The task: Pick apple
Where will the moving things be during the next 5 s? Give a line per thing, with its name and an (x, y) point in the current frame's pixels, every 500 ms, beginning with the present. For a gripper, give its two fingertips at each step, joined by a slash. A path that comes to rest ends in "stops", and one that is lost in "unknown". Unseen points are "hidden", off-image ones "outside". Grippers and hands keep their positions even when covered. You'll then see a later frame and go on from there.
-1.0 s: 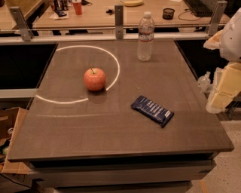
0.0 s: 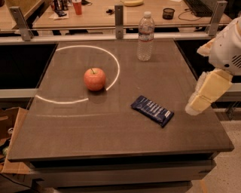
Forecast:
robot gripper: (188, 112)/(198, 52) (175, 110)/(189, 53) (161, 109)/(180, 54) (149, 111)/(169, 55) (137, 111)/(157, 57) (127, 106)/(152, 57) (115, 101)/(145, 59) (103, 100)/(133, 61) (92, 100)/(120, 61) (87, 100)/(114, 64) (85, 101)/(110, 65)

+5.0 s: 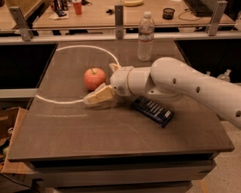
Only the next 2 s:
red apple: (95, 79) (95, 79) (94, 78) (93, 73) (94, 64)
robot gripper: (85, 101)/(110, 65) (82, 96)/(105, 63) (81, 91)/(100, 65) (82, 83)/(97, 64) (82, 74)/(98, 56)

